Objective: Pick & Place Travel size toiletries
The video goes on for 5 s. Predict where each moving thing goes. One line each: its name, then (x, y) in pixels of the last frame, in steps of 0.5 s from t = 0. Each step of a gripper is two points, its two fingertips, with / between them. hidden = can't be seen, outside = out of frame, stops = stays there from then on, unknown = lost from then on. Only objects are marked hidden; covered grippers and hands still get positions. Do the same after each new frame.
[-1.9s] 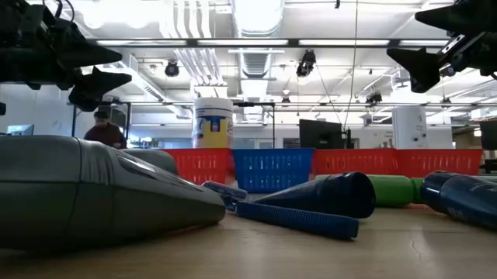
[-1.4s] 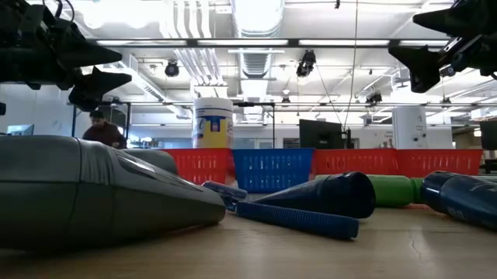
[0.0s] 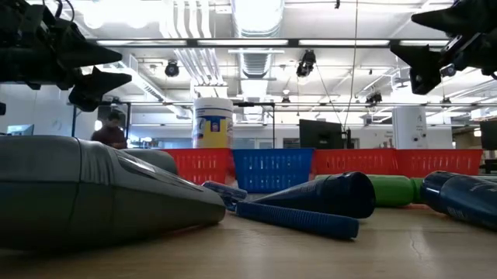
small grey bottle: hidden hidden hidden hidden hidden hidden hidden (449, 88) (419, 133) hidden hidden
robot's right gripper: (410, 20)/(389, 49) (411, 3)/(397, 48) (414, 44)/(439, 88) outside outside outside outside (418, 85)/(443, 97) (396, 133)/(417, 138) (390, 144)/(418, 149) (430, 108)/(461, 121)

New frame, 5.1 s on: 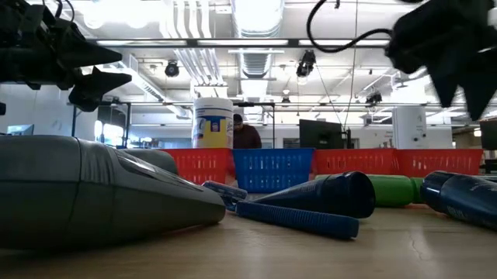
blue disposable razor: hidden hidden hidden hidden hidden (436, 111) (372, 63) (309, 54) (245, 46) (220, 25) (214, 19)
robot's left gripper: (129, 83)/(120, 64) (129, 83)/(120, 64) (129, 83)/(120, 64) (129, 83)/(120, 64) (129, 83)/(120, 64) (129, 82)/(120, 63) (131, 72)/(127, 43) (135, 80)/(134, 50) (162, 40)/(157, 9) (192, 31)/outside (213, 25)/outside
robot's right gripper: (452, 110)/(482, 122) outside outside outside outside (451, 103)/(452, 105) (381, 63)/(382, 66) (326, 59)/(327, 63) (239, 46)/(241, 50) (208, 23)/(210, 27) (205, 18)/(207, 23)

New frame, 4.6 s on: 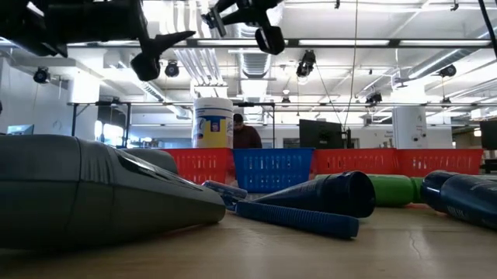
blue disposable razor: (215, 21) (214, 19) (214, 19) (206, 48) (189, 107) (192, 126) (197, 146) hidden hidden hidden hidden
robot's left gripper: (196, 31)/outside (215, 25)/outside (217, 20)/(216, 3) (217, 28)/(217, 23) (196, 105)/(198, 101) (201, 118)/(203, 116) (206, 143)/(210, 141) (205, 155)/(212, 150) (202, 155)/(213, 147) (211, 96)/(217, 83) (93, 133)/(96, 121)
robot's right gripper: (206, 20)/(208, 24) (205, 18)/(207, 23) (205, 19)/(207, 23) (208, 25)/(212, 32) (235, 43)/(251, 62) (235, 43)/(256, 66) (255, 58)/(280, 78) (254, 58)/(281, 79) (254, 58)/(280, 78) (267, 63)/(292, 81) (266, 63)/(295, 83)

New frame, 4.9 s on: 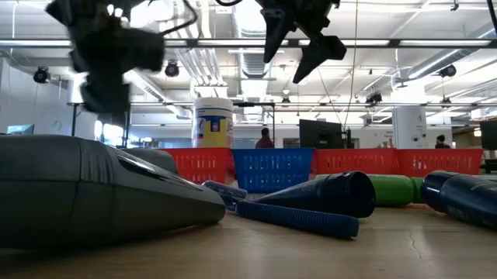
robot's left gripper: (118, 124)/(119, 111) (50, 136)/(64, 110) outside/(32, 120) outside/(24, 175) outside/(35, 200) outside/(11, 204) (22, 168)/(52, 142) (53, 137)/outside (50, 145)/outside (15, 197)/outside outside
robot's right gripper: (266, 63)/(294, 83) (268, 64)/(296, 84) (306, 83)/(328, 90) (309, 84)/(327, 91) stops

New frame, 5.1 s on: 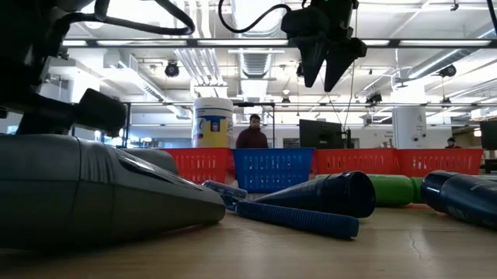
small grey bottle: hidden hidden hidden (48, 110) (92, 85) (166, 43) (224, 26) (256, 26) (265, 20) (266, 16) (266, 20)
robot's left gripper: outside outside outside outside (93, 99)/(77, 84) (171, 61)/(171, 37) (228, 47)/(226, 22) (254, 54)/(255, 31) (265, 43)/(268, 19) (269, 37)/(272, 14) (268, 40)/(270, 18)
robot's right gripper: (309, 87)/(327, 92) (308, 87)/(328, 92) (307, 87)/(328, 92) (312, 81)/(331, 91) (311, 57)/(326, 75) outside/(279, 8) outside/(268, 7) outside/(279, 7) outside/(271, 7) outside/(267, 19) outside/(267, 22)

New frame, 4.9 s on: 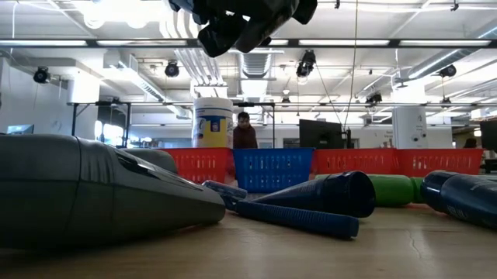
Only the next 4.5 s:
small grey bottle: (266, 20) (266, 22) (323, 46) (398, 79) (399, 115) hidden hidden hidden hidden hidden
robot's left gripper: (268, 40)/(270, 18) (268, 40)/(270, 18) (238, 66)/(243, 28) (219, 73)/(225, 42) (218, 76)/(225, 47) (213, 86)/(221, 59) (213, 86)/(220, 60) (138, 114)/(120, 87) (129, 166)/(122, 148) (134, 197)/(131, 196)
robot's right gripper: outside/(267, 22) (270, 6)/(268, 26) (312, 44)/(311, 53) (388, 79)/(402, 84) (392, 112)/(410, 114) (381, 135)/(400, 134) (379, 138)/(406, 136) (382, 122)/(404, 125) (381, 118)/(401, 122) (381, 118)/(403, 122)

